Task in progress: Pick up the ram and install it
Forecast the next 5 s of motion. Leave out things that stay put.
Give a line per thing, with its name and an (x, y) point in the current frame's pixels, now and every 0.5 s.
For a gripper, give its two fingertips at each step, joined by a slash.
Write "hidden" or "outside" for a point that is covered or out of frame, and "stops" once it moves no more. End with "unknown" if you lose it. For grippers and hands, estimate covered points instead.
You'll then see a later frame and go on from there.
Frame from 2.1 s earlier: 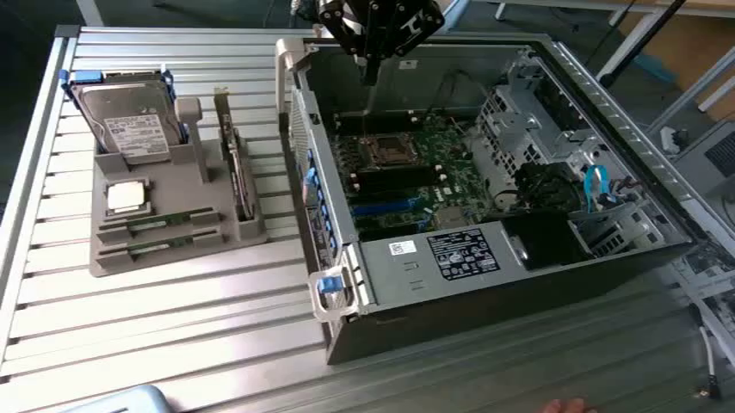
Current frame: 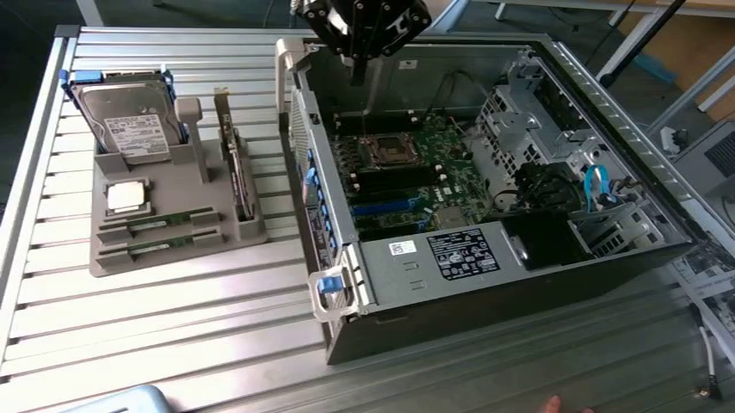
black two-finger robot gripper: (354, 85)/(361, 85) (344, 85)/(350, 85) (334, 85)/(341, 85) (325, 86)/(331, 86) (316, 86)/(323, 86) (308, 87)/(315, 87) (300, 87)/(306, 87) (290, 87)/(297, 87) (279, 88)/(287, 88) (269, 88)/(276, 88) (258, 88)/(266, 88)

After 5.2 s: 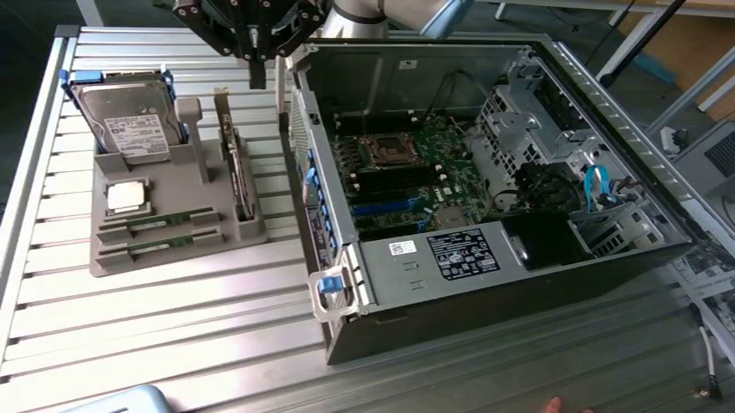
black two-finger robot gripper: (254, 88)/(262, 88) (243, 89)/(251, 89) (230, 89)/(238, 89) (217, 90)/(225, 90) (204, 91)/(212, 91) (190, 91)/(198, 91) (176, 92)/(184, 92) (160, 92)/(169, 92) (148, 93)/(157, 93) (136, 93)/(145, 93) (123, 94)/(132, 94)

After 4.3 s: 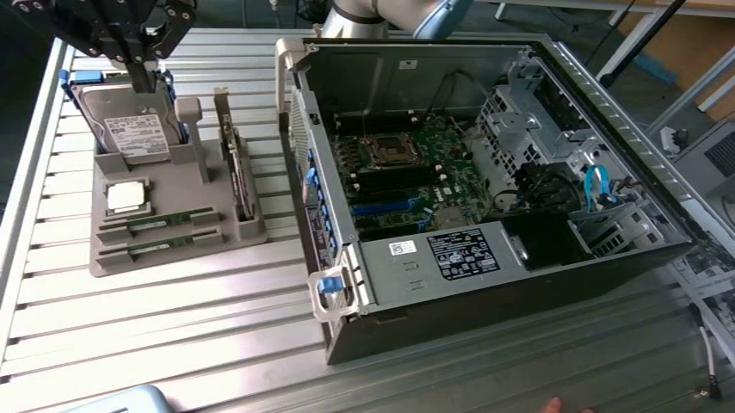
black two-finger robot gripper: (141, 93)/(150, 93) (128, 94)/(138, 94) (120, 94)/(130, 94) (120, 95)/(129, 95) (120, 96)/(129, 96) (119, 99)/(129, 99) stops

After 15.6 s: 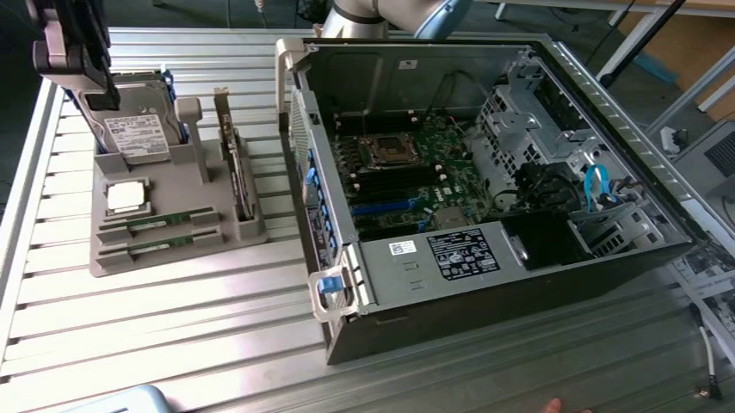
black two-finger robot gripper: (105, 110)/(105, 104) (106, 111)/(106, 105) (107, 112)/(107, 106) (108, 112)/(108, 107) (110, 116)/(110, 110) (111, 118)/(111, 112) (111, 118)/(111, 112) (112, 119)/(112, 113) (113, 120)/(113, 115) (116, 127)/(116, 121) (118, 132)/(118, 126)

